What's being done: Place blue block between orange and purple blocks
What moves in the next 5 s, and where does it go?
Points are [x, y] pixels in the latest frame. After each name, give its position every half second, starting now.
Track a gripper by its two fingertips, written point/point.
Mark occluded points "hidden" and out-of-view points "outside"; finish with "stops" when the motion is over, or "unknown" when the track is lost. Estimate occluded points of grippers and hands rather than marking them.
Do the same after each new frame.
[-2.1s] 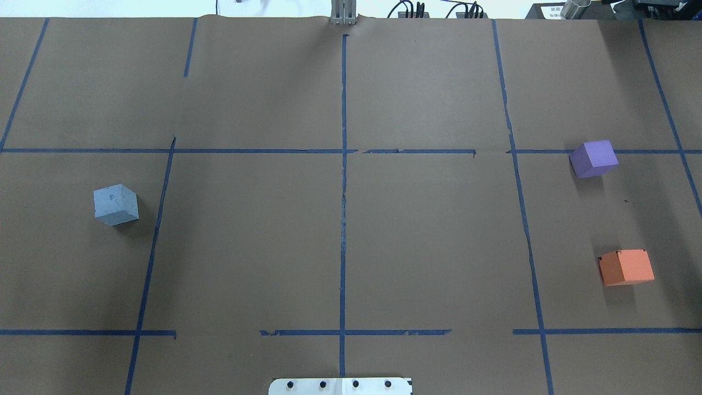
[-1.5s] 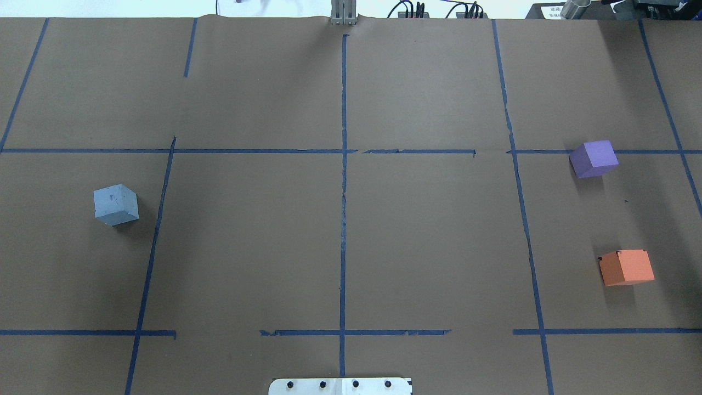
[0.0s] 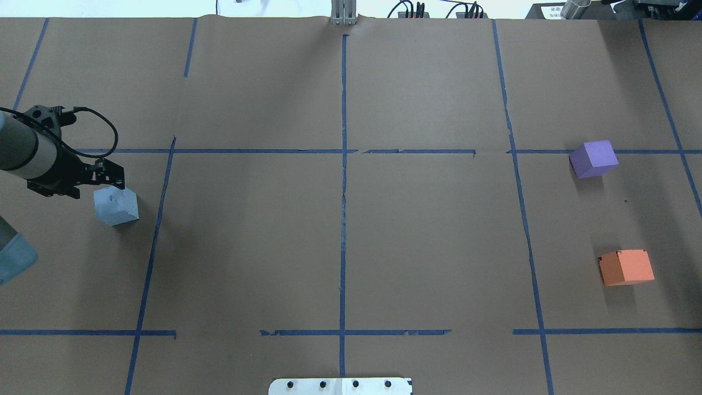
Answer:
light blue block: [116, 205] [121, 203] [146, 190] [208, 186] [296, 195] [338, 201] [347, 203] stops
robot's left gripper: [81, 194]/[123, 186] [94, 201]/[135, 194] [122, 192]/[145, 188] [197, 172]/[218, 170] [289, 184]/[310, 186] [336, 189]/[357, 194] [325, 177]/[364, 184] [242, 137]/[284, 137] [92, 99]/[136, 106] outside outside
robot's right gripper: outside outside outside outside outside outside outside outside outside [607, 131]/[650, 128] [434, 170]/[479, 171]

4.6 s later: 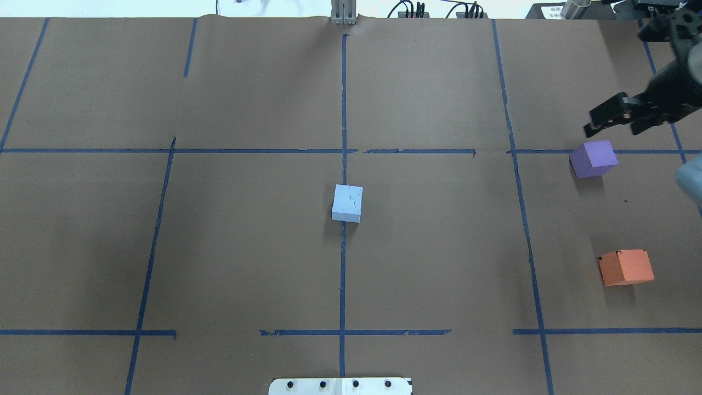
light blue block: [348, 204] [348, 204] [348, 204] [348, 204] [348, 204] [401, 195] [464, 185] [545, 187] [592, 198] [601, 211] [602, 213]
robot's right gripper: [585, 134]/[628, 131] [415, 175]/[461, 176] [335, 188]/[379, 192] [331, 201]/[373, 204] [327, 205]/[365, 207] [338, 205]/[363, 207] [416, 187]/[440, 187] [540, 187]/[564, 184] [581, 205]/[603, 203] [583, 208]/[617, 204] [623, 176]/[662, 175]

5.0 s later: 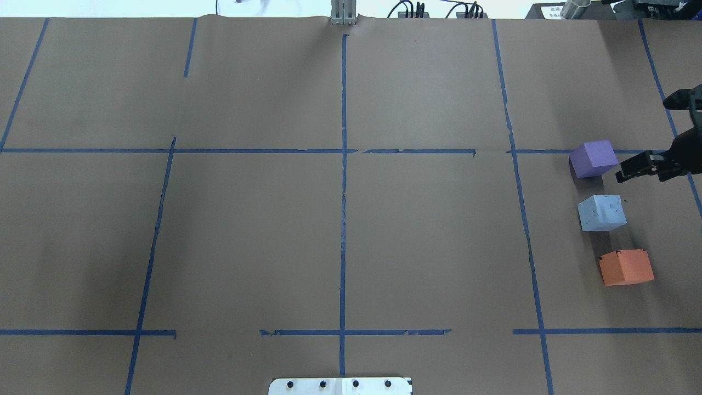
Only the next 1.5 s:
robot's right gripper: [619, 178]/[658, 176] outside outside outside

